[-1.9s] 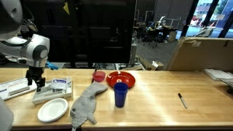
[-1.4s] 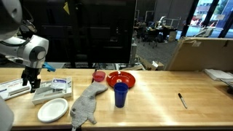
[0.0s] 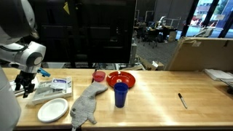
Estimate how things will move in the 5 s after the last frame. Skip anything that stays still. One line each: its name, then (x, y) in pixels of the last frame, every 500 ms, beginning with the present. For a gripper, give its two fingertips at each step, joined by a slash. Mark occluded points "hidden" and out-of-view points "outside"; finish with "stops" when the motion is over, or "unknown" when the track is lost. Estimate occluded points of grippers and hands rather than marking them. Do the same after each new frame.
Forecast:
gripper: (18, 91)/(25, 98) (16, 89)/(24, 95) (10, 87)/(18, 93) (1, 88)/(9, 95) (2, 89)/(10, 95) (8, 88)/(12, 94) (10, 92)/(14, 97) (12, 91)/(15, 96) (15, 93)/(18, 98) (18, 94)/(20, 98) (18, 91)/(22, 95)

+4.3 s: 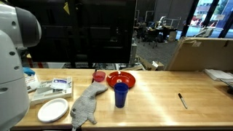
white first aid kit lid: (17, 88) (17, 88) (17, 88) (17, 87) (17, 86) (17, 86) (17, 84) (17, 82) (18, 78) (18, 76) (17, 76)
gripper: (18, 94)/(20, 99) (18, 92)/(22, 96) (19, 91)/(24, 94) (22, 92)/(27, 95) (24, 92)/(26, 94) (25, 92)/(26, 93) (27, 90)/(28, 91) (26, 89)/(27, 90) (26, 86)/(27, 87) (26, 83)/(27, 84) (23, 83)/(24, 84)

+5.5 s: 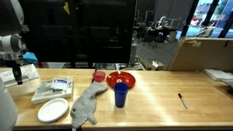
white first aid kit lid: (16, 76) (19, 76) (22, 77) (25, 79) (29, 81) (32, 83) (33, 85) (37, 86) (41, 86) (42, 86) (42, 88)
gripper: (21, 83)/(21, 84) (22, 83)/(22, 85) (26, 84)/(26, 85) (29, 85)/(29, 87) (34, 87)/(34, 89) (37, 89)/(37, 91) (38, 91)/(38, 93) (41, 93)/(40, 95) (44, 93)/(44, 95) (46, 93)/(46, 95) (46, 94)/(46, 96)

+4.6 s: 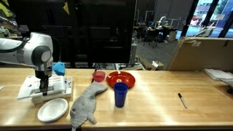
white first aid kit lid: (42, 86) (43, 88) (44, 88) (46, 87) (48, 87) (50, 87) stops
gripper: (46, 93)/(46, 95) (46, 95)/(46, 97) (47, 95)/(47, 97) (50, 94)/(50, 96) (52, 94)/(51, 96) (53, 93)/(52, 95) (53, 93)/(53, 95) (53, 93)/(53, 95) (54, 91)/(52, 97) (54, 89)/(52, 97) (50, 86)/(49, 94)

